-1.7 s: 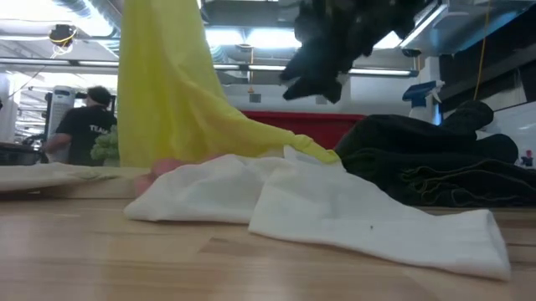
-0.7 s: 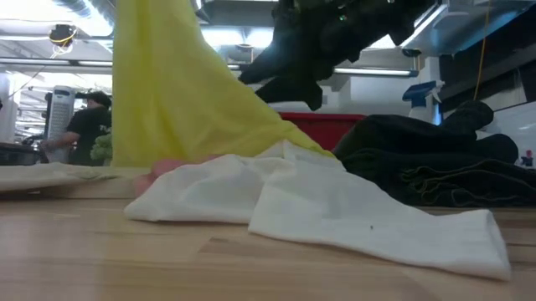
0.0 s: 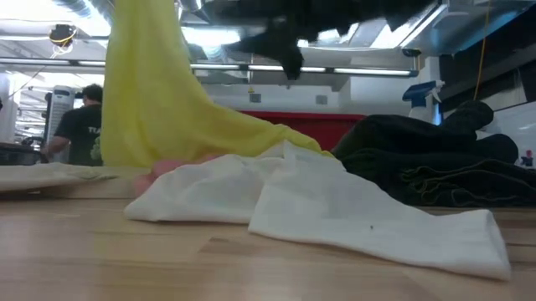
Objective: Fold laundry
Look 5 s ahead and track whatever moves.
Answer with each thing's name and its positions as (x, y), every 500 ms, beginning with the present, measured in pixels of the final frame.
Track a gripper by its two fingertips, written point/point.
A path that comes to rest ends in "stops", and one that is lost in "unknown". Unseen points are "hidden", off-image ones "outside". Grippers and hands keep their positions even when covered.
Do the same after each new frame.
yellow t-shirt: (172, 96) (177, 93) (183, 90) (188, 89) (193, 91) (197, 93) (201, 95) (203, 96) (205, 93) (221, 77) (224, 73)
robot's right gripper: (218, 15)/(224, 44) (176, 25)/(185, 53) (236, 93)/(253, 99) (213, 57)/(225, 70) (203, 20)/(219, 40) outside/(207, 11) (174, 89)/(194, 104) (178, 90)/(195, 104) (192, 87)/(193, 87) (298, 10)/(298, 10) outside

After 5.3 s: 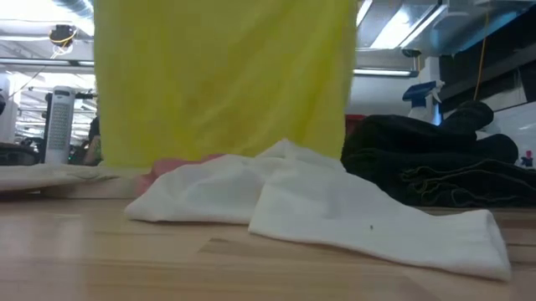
yellow t-shirt: (224, 71) (226, 71) (255, 67) (252, 69) (229, 72) (192, 75) (180, 75) (183, 74) (214, 71) stops
white garment: (317, 208) (317, 208) (317, 208) (329, 207) (335, 205) stops

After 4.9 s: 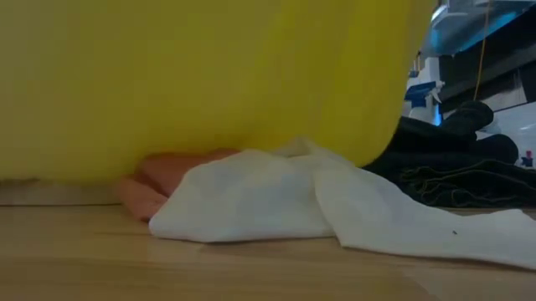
yellow t-shirt: (209, 71) (227, 85) (247, 71) (268, 79) (247, 121) (255, 105) (242, 110) (207, 122) (182, 135) (167, 147) (163, 152)
white garment: (335, 205) (335, 205) (338, 207) (352, 213) stops
robot's left gripper: outside outside outside outside outside outside outside (134, 51)/(134, 51) (124, 81)/(124, 81) (90, 105)/(90, 105) (67, 117)/(67, 117)
robot's right gripper: outside outside outside outside outside outside (363, 16)/(363, 16) (318, 62)/(318, 62) (306, 92)/(306, 92) (299, 123)/(299, 123) (301, 128)/(303, 131)

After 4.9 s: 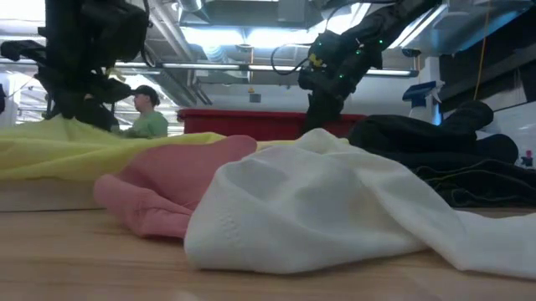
yellow t-shirt: (163, 152) (163, 152) (163, 155) (163, 156) (163, 156) (163, 156) (163, 158) (163, 160) (163, 161) (171, 157) (181, 130)
robot's left gripper: (70, 116)/(70, 116) (67, 113)/(73, 116) (74, 104)/(93, 107) (78, 95)/(76, 85) outside outside outside outside outside outside (26, 86)/(26, 86)
robot's right gripper: (301, 129)/(302, 130) (295, 121)/(300, 128) (287, 98)/(290, 107) (299, 47)/(297, 67) (311, 35)/(310, 55) (344, 65)/(338, 90) (359, 43)/(349, 72) (416, 114)/(395, 129) (397, 162)/(378, 165) (386, 202)/(384, 201) (371, 95)/(371, 95)

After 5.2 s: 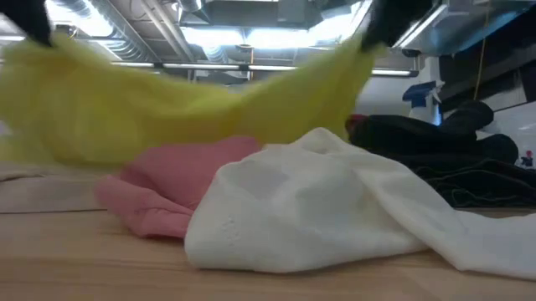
yellow t-shirt: (184, 113) (243, 70) (276, 63) (271, 62) (276, 56) (276, 60) (281, 43) (264, 52) (246, 53) (221, 65) (209, 88)
robot's left gripper: (56, 52)/(56, 52) outside outside outside outside outside outside outside outside outside outside
robot's right gripper: (361, 48)/(361, 48) outside outside outside outside outside outside outside outside outside outside

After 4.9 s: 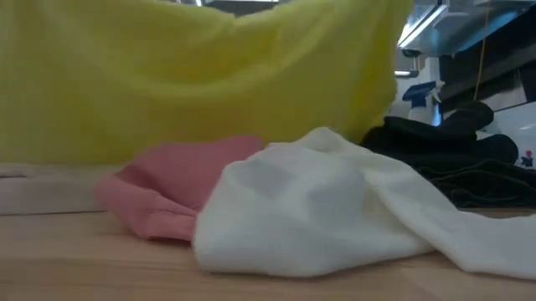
yellow t-shirt: (201, 84) (264, 113) (283, 102) (285, 109) (285, 110) (287, 113) (288, 116) stops
white garment: (357, 214) (364, 221) (291, 231) (276, 234) stops
pink garment: (180, 188) (178, 198) (66, 211) (46, 216) stops
robot's right gripper: outside (490, 0)/(490, 0) outside outside outside/(462, 5) (304, 79)/(315, 99) (276, 130)/(288, 144) (280, 164)/(284, 166) (272, 137)/(273, 139) (260, 138)/(280, 153) (290, 192)/(297, 193)

